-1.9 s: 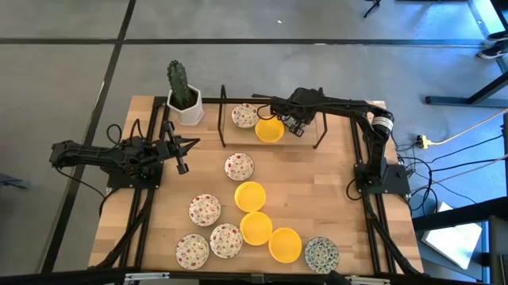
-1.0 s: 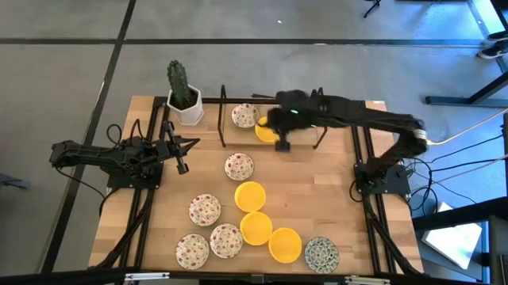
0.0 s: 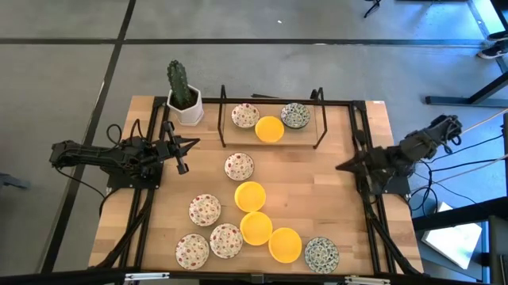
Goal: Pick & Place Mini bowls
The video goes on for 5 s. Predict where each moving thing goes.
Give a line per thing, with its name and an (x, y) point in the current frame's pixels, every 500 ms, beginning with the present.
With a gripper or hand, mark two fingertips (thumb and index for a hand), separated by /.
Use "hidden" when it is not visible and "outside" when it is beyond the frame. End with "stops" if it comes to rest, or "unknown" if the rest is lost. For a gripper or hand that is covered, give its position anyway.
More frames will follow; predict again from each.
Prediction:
robot's left gripper: (200, 139)/(200, 139) (200, 140)/(200, 140) (200, 140)/(200, 140) (200, 140)/(200, 140) (204, 140)/(204, 140) (210, 156)/(210, 157) (198, 186)/(198, 189) (195, 191)/(196, 201) (198, 186)/(200, 199) (205, 189)/(206, 201) (202, 192)/(203, 205)
robot's right gripper: (336, 168)/(336, 168) (340, 164)/(340, 164) (326, 163)/(326, 163) (325, 162)/(325, 161) (325, 162)/(326, 161) (326, 162)/(326, 161) (329, 159)/(329, 158) (326, 161)/(326, 161) stops

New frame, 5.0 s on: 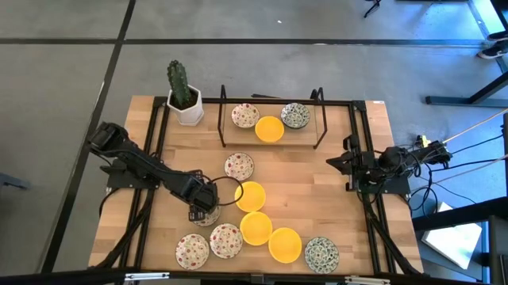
red floral mini bowl: (205, 210) (218, 181) (231, 153) (245, 124) (255, 97) (248, 111) (244, 111) (245, 113) stops
robot's left gripper: (202, 192)/(203, 205) (203, 196)/(203, 198) (217, 170)/(217, 170) (237, 107)/(237, 107) (249, 82)/(249, 82) (246, 99)/(246, 99) (242, 99)/(242, 99) (242, 103)/(243, 103) (243, 106)/(243, 106) (242, 106)/(242, 108) (241, 99)/(242, 106)

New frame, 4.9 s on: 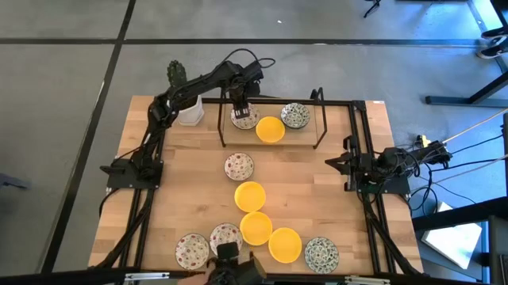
human hand: (205, 281)/(213, 264) (207, 281)/(216, 268) (210, 281)/(219, 272) (209, 280)/(219, 271) outside outside outside outside outside outside outside
robot's left gripper: (241, 101)/(242, 107) (245, 99)/(245, 101) (244, 100)/(244, 100) (243, 105)/(243, 105) (246, 107)/(246, 107) (248, 135)/(248, 135) (222, 155)/(222, 155) (219, 157)/(219, 157) (221, 157)/(221, 158) (231, 166)/(231, 166) (232, 175)/(230, 180)

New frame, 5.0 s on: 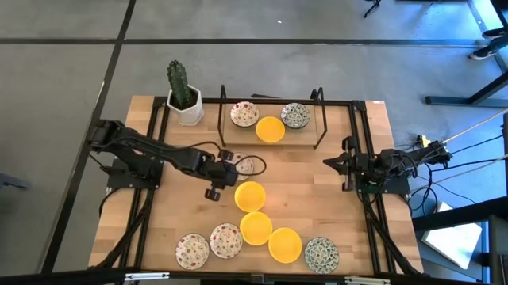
red floral mini bowl: (239, 166) (239, 166) (239, 166) (239, 166) (236, 162) (235, 159) (236, 155) (228, 149) (234, 103) (239, 109) (242, 112)
robot's left gripper: (232, 175)/(230, 180) (231, 173)/(226, 184) (232, 166)/(227, 177) (233, 166)/(228, 176) (231, 171)/(229, 173) (230, 171)/(230, 171) (231, 170)/(231, 170) (225, 162)/(225, 162) (236, 119)/(236, 119) (250, 115)/(250, 115) (248, 119)/(248, 119)

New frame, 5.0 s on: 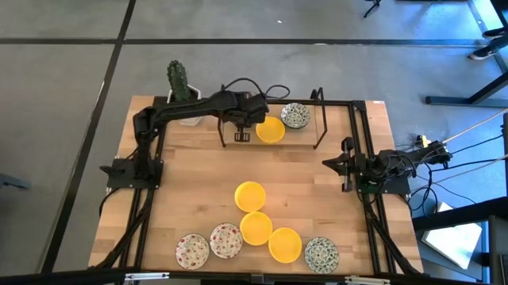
robot's left gripper: (248, 119)/(248, 119) (246, 121)/(246, 121) (246, 124)/(246, 124) (245, 125)/(245, 125) (242, 122)/(241, 126) (240, 126)/(239, 131) (240, 123)/(239, 127) (245, 124)/(244, 127) (252, 114)/(252, 114) (246, 122)/(246, 122) (248, 124)/(248, 124)

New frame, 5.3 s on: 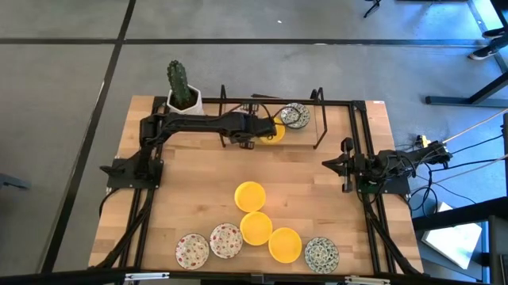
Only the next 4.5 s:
robot's left gripper: (252, 120)/(252, 120) (258, 118)/(258, 118) (259, 119)/(259, 119) (257, 120)/(257, 120) (257, 109)/(257, 109) (220, 133)/(220, 133) (204, 160)/(204, 160) (205, 151)/(205, 151) (204, 146)/(205, 147) (204, 146)/(205, 147)

